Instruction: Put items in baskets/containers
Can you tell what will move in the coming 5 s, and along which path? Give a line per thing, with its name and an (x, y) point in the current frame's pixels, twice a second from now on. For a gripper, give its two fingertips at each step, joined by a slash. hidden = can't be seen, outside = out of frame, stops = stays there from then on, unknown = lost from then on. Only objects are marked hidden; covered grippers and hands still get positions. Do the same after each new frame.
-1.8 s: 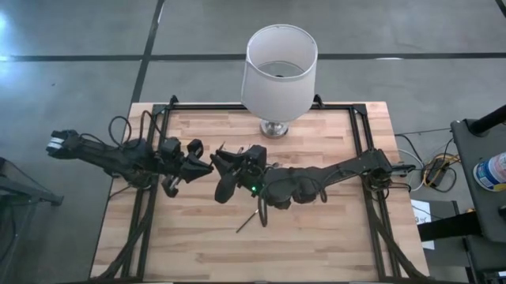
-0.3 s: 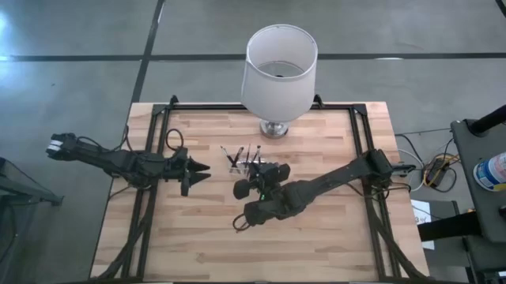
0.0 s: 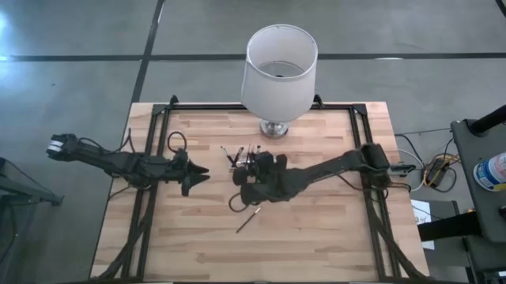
robot's left gripper: (208, 170)/(209, 176) (208, 173)/(209, 179) (208, 173)/(209, 179) (208, 173)/(209, 179) (211, 189)/(212, 194) (216, 207)/(218, 212) (224, 223)/(227, 228) (231, 230)/(234, 236) (228, 218)/(232, 224) (228, 205)/(229, 214) (240, 194)/(238, 202)
robot's right gripper: (250, 154)/(251, 153) (250, 148)/(251, 148) (247, 153)/(249, 152) (237, 167)/(242, 163) (256, 211)/(259, 209) (257, 208)/(258, 208) (255, 211)/(256, 211) (261, 213)/(261, 213) (257, 214)/(257, 214) (253, 217)/(253, 216) (250, 228)/(250, 228)

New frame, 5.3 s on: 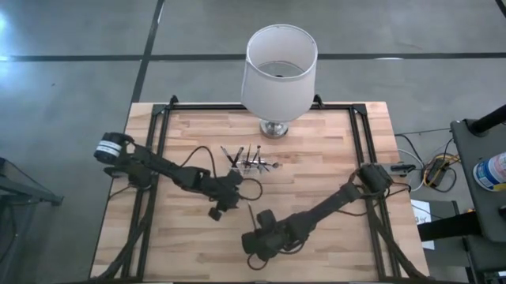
robot's left gripper: (242, 199)/(238, 206) (253, 200)/(249, 207) (251, 202)/(246, 209) (243, 204)/(241, 212) (236, 209)/(235, 215) (236, 210)/(236, 215) (236, 205)/(237, 207) (238, 210)/(238, 210) stops
robot's right gripper: (252, 233)/(252, 233) (250, 236)/(250, 236) (259, 231)/(259, 231) (264, 226)/(264, 226) (263, 227)/(264, 227) (264, 227)/(264, 227) (264, 227)/(264, 226) (264, 220)/(265, 220) (270, 216)/(271, 216) stops

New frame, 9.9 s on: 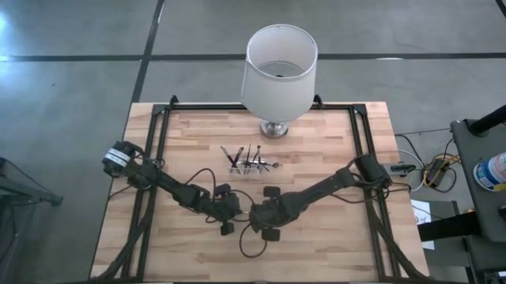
dark makeup brush with silver ferrule: (252, 212) (255, 210) (262, 201) (252, 189) (244, 179) (244, 181) (243, 183) (241, 186) (236, 196) (238, 189) (239, 186)
robot's left gripper: (240, 212)/(240, 212) (242, 206)/(242, 206) (227, 188)/(227, 188) (227, 173)/(228, 176) (238, 170)/(240, 174) (243, 173)/(244, 177) (242, 172)/(243, 174) (242, 174)/(242, 174) (239, 190)/(239, 190) (240, 186)/(240, 186) (241, 185)/(241, 186)
robot's right gripper: (263, 216)/(264, 211) (264, 214)/(264, 214) (265, 207)/(266, 206) (251, 193)/(252, 193) (246, 188)/(246, 188) (245, 189)/(245, 188) (244, 189)/(244, 189) (240, 192)/(244, 189) (240, 188)/(246, 183) (237, 185)/(241, 181) (234, 181)/(237, 178)

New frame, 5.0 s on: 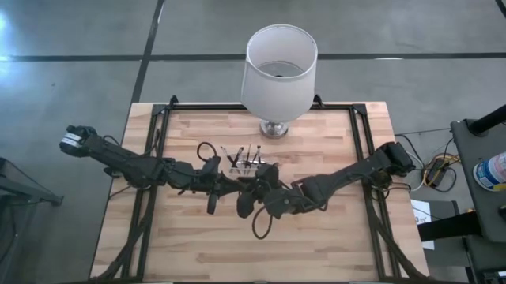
dark makeup brush with silver ferrule: (239, 186) (239, 184) (239, 182) (239, 181) (241, 177) (247, 162) (250, 157) (250, 157) (249, 159) stops
robot's left gripper: (241, 185)/(241, 186) (241, 185)/(241, 185) (242, 182)/(242, 182) (242, 180)/(242, 180) (232, 174)/(236, 184) (216, 179)/(217, 192) (206, 177)/(206, 189) (195, 171)/(194, 183) (191, 166)/(190, 178) (188, 171)/(184, 183) (188, 174)/(183, 186)
robot's right gripper: (234, 181)/(237, 178) (235, 181)/(236, 179) (235, 180)/(237, 178) (237, 176)/(238, 176) (242, 170)/(242, 170) (247, 153)/(248, 152) (248, 142)/(249, 142) (251, 147)/(252, 147) (246, 151)/(251, 148) (227, 156)/(233, 152) (209, 180)/(211, 174)

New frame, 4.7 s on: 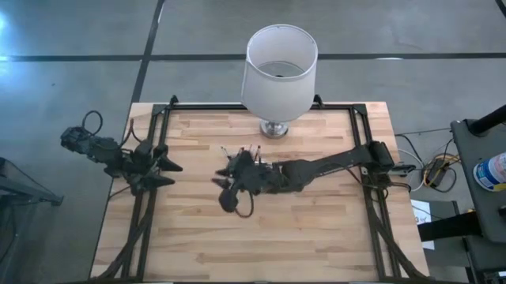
robot's left gripper: (188, 174)/(182, 186) (184, 172)/(177, 183) (177, 175)/(169, 187) (179, 167)/(173, 178) (180, 161)/(176, 172) stops
robot's right gripper: (213, 176)/(216, 170) (225, 175)/(227, 169) (261, 161)/(263, 157) (278, 175)/(277, 170) (301, 173)/(299, 168) (305, 169)/(304, 164) (308, 170)/(307, 166) (308, 170)/(307, 166) (309, 168)/(308, 164) (314, 170)/(313, 165) (320, 176)/(319, 171)

